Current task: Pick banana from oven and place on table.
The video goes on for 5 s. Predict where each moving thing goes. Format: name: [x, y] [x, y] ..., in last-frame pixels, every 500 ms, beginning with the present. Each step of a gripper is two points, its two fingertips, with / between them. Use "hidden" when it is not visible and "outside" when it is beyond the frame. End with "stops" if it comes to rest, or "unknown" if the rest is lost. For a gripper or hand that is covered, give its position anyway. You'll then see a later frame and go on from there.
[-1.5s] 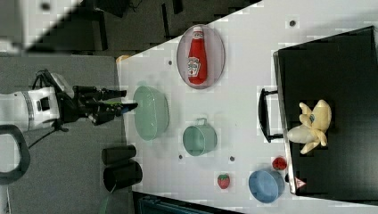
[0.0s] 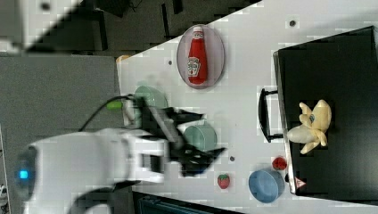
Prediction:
plush peeled banana: [312, 126] [312, 126] [309, 123] [303, 117] [296, 108] [268, 116] [214, 117] [142, 113] [161, 114] [203, 116] [216, 123]
black robot gripper: [204, 116]/[226, 149] [256, 120]/[280, 164] [288, 124]/[306, 157] [296, 125]/[306, 137] [287, 116]/[295, 125] [260, 122]/[271, 133] [211, 123]/[220, 132] [144, 119]/[149, 125] [163, 120]/[168, 124] [202, 122]/[208, 125] [201, 120]/[213, 134]

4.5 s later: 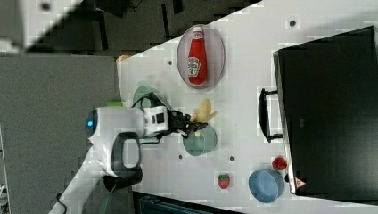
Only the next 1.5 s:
plush peeled banana: [203, 116] [216, 123] [219, 124] [223, 124]
black robot gripper: [202, 122]/[207, 125] [202, 120]/[214, 134] [165, 114]/[179, 131] [127, 107]/[144, 128]

